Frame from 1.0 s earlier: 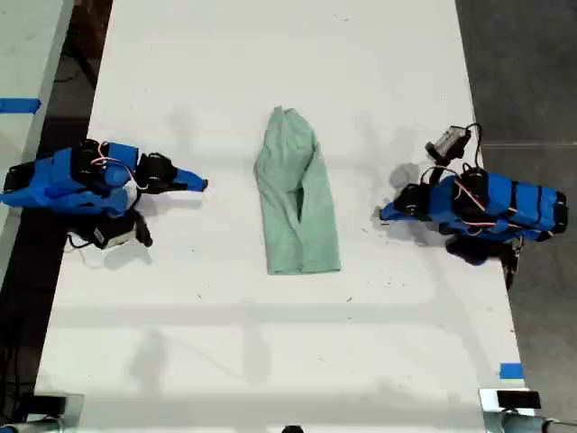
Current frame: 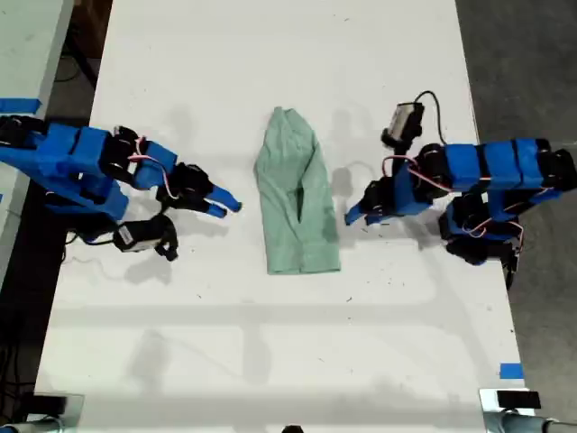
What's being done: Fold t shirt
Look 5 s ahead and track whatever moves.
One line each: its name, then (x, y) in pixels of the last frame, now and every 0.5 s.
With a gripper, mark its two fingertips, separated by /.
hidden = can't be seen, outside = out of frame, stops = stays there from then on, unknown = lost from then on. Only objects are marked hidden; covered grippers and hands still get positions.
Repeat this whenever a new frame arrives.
green t-shirt: (297, 199) (297, 199) (297, 199) (296, 201) (293, 206) (294, 195) (295, 183) (296, 174) stops
robot's left gripper: (239, 220)/(247, 216) (280, 268)/(295, 269) (276, 268)/(278, 268) (277, 268)/(278, 268) (278, 254)/(278, 254) (273, 150)/(277, 147) (244, 97)/(245, 97) (180, 207)/(180, 207) (197, 226)/(197, 226) (199, 211)/(202, 208) (201, 196)/(206, 193)
robot's right gripper: (355, 220)/(370, 222) (338, 239)/(356, 241) (337, 246)/(354, 247) (330, 254)/(333, 254) (308, 229)/(310, 229) (326, 142)/(337, 145) (367, 124)/(378, 128) (377, 220)/(378, 220) (378, 227)/(379, 228) (387, 223)/(387, 223) (387, 223)/(387, 223)

